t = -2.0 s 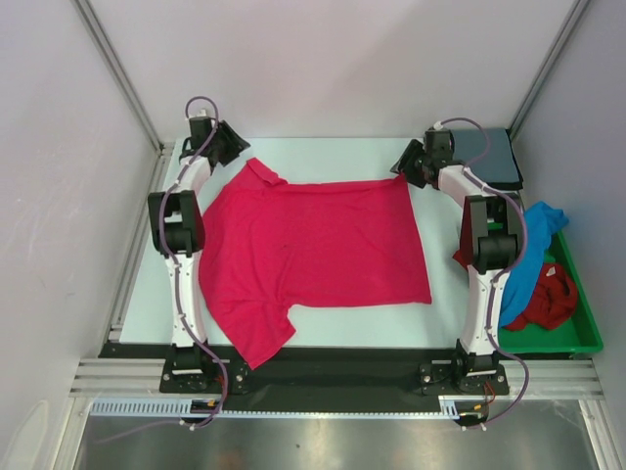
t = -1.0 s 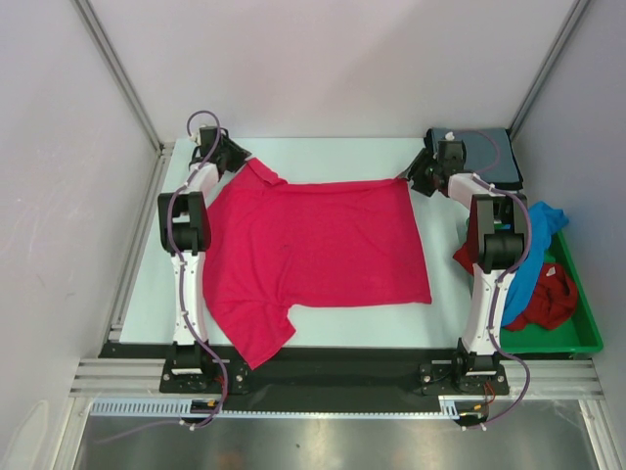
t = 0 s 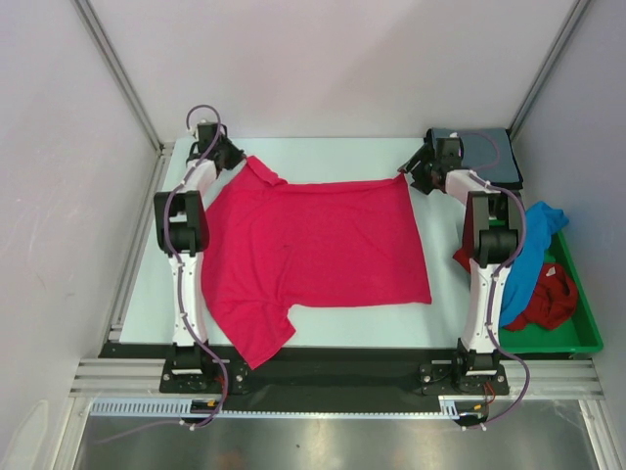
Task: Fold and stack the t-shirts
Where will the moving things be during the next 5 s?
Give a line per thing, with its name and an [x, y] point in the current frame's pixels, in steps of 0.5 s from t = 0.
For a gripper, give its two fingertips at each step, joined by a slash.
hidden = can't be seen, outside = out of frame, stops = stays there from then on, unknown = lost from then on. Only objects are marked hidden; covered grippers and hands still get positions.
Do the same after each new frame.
pink t-shirt: [305, 251] [305, 250] [304, 249] [304, 249] [304, 249] [304, 248] [303, 247] [304, 247] [304, 252] [303, 260] [303, 264]
robot's left gripper: [245, 156]/[245, 156] [239, 133]/[239, 133] [241, 147]/[241, 147] [240, 143]/[240, 143] [240, 147]/[240, 147] [238, 142]/[238, 142] [228, 134]/[228, 134] [224, 147]/[224, 147] [215, 162]/[215, 162] [213, 191]/[213, 191] [203, 205]/[203, 205]
robot's right gripper: [400, 170]/[412, 184] [401, 175]/[411, 185] [399, 176]/[404, 182] [400, 169]/[404, 177] [398, 173]/[401, 181] [401, 179]/[401, 179] [398, 174]/[398, 174] [399, 163]/[399, 163] [400, 184]/[400, 184] [403, 191]/[403, 191] [403, 209]/[403, 209]

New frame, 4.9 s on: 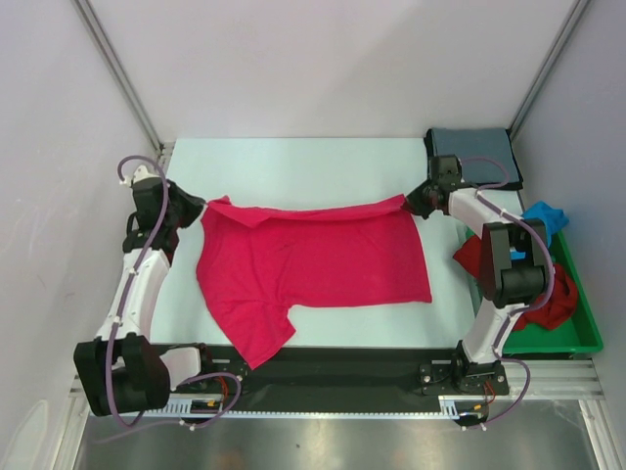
robot's left gripper: [202, 201]/[202, 201] [213, 229]/[213, 229] [213, 240]/[213, 240] [211, 248]/[211, 248] [193, 233]/[211, 218] [213, 209]/[228, 201] [212, 219]/[227, 213] [218, 213]/[220, 212] [212, 214]/[212, 214] [208, 211]/[209, 210] [198, 202]/[214, 193]
robot's right gripper: [403, 206]/[403, 206] [408, 216]/[408, 216] [409, 227]/[409, 227] [409, 227]/[410, 228] [409, 202]/[428, 212] [402, 197]/[415, 202] [400, 203]/[413, 207] [398, 206]/[406, 209] [405, 202]/[405, 202] [407, 202]/[408, 203] [408, 196]/[414, 199]

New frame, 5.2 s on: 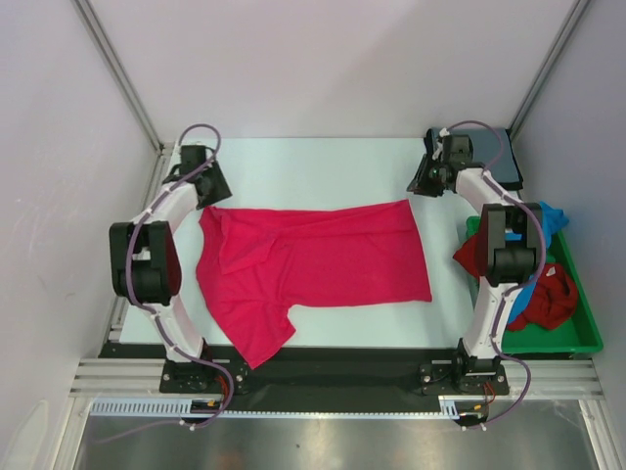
robot's left gripper: [211, 202]/[227, 195] [224, 209]/[238, 209] [214, 212]/[226, 213] [196, 215]/[203, 214] [183, 218]/[190, 215] [193, 214]/[206, 204] [202, 225]/[210, 218] [188, 227]/[205, 214] [207, 259]/[214, 252] [210, 275]/[219, 266] [213, 272]/[220, 264]
robot's right gripper: [408, 190]/[414, 192] [385, 198]/[391, 200] [376, 206]/[381, 208] [384, 214]/[387, 216] [385, 215]/[389, 217] [387, 214]/[391, 216] [387, 207]/[391, 208] [393, 207]/[404, 211] [320, 220]/[327, 221] [273, 255]/[279, 257] [260, 256]/[267, 257]

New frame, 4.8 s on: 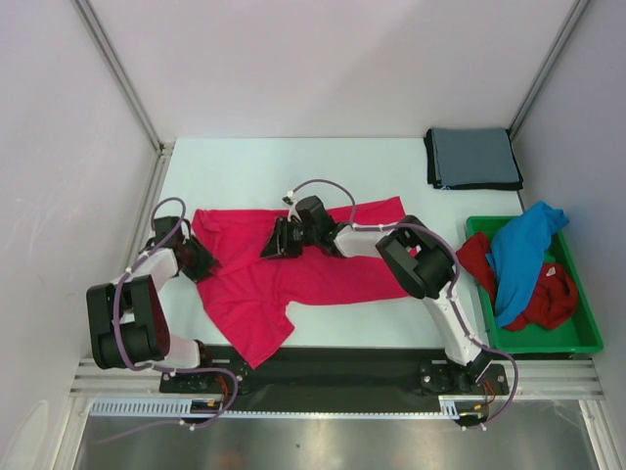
robot's left gripper: [212, 273]/[219, 266] [213, 270]/[219, 262] [214, 275]/[221, 267] [216, 273]/[219, 270] [218, 269]/[218, 269] [219, 267]/[219, 267] [220, 274]/[220, 274] [219, 280]/[219, 280] [182, 246]/[199, 227] [186, 232]/[206, 219] [186, 224]/[205, 215]
robot's right gripper: [262, 256]/[268, 257] [259, 256]/[266, 258] [258, 256]/[266, 258] [255, 257]/[262, 259] [258, 257]/[261, 258] [264, 259]/[264, 259] [266, 260]/[266, 260] [268, 261]/[269, 261] [293, 234]/[303, 235] [352, 209]/[365, 214] [390, 203]/[407, 207]

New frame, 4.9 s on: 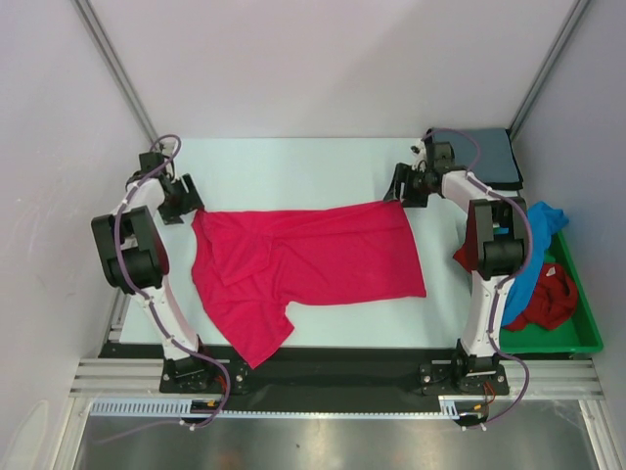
pink t-shirt: [298, 262] [298, 262] [298, 262] [304, 257] [309, 251] [311, 249] [311, 248] [310, 246] [302, 235] stops
robot's left gripper: [184, 221]/[204, 211] [191, 225]/[203, 219] [198, 221]/[201, 219] [201, 217]/[201, 217] [203, 188]/[203, 188] [199, 201]/[214, 193] [209, 208]/[217, 204] [214, 205]/[214, 205] [212, 175]/[212, 175] [175, 176]/[192, 166] [203, 290]/[216, 277]
robot's right gripper: [384, 201]/[400, 205] [393, 202]/[409, 205] [393, 201]/[399, 202] [398, 200]/[398, 200] [406, 186]/[406, 186] [405, 185]/[405, 185] [404, 185]/[404, 185] [404, 185]/[405, 185] [404, 183]/[404, 183] [412, 167]/[430, 176] [381, 213]/[405, 218]

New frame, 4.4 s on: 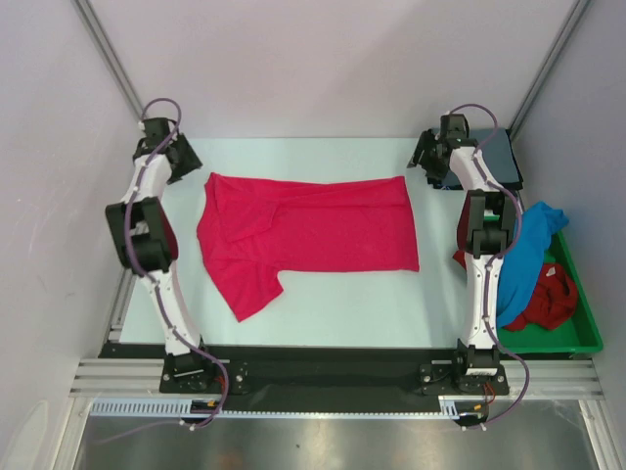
pink t-shirt: [300, 232] [300, 232] [300, 232] [300, 232] [300, 232] [300, 232] [301, 231] [304, 223] [307, 212] stops
robot's left gripper: [182, 177]/[198, 167] [200, 272]/[214, 259] [224, 313]/[237, 299] [234, 313]/[241, 303] [240, 307]/[240, 307] [240, 302]/[240, 302] [239, 297]/[239, 297] [238, 249]/[238, 249] [233, 201]/[233, 201] [226, 187]/[226, 187] [227, 189]/[227, 189]
robot's right gripper: [409, 166]/[426, 174] [387, 205]/[411, 212] [376, 233]/[400, 238] [387, 231]/[411, 237] [413, 261]/[423, 271] [410, 265]/[417, 275] [416, 271]/[416, 271] [411, 245]/[411, 245] [410, 221]/[410, 221] [408, 211]/[408, 211] [408, 209]/[408, 209]

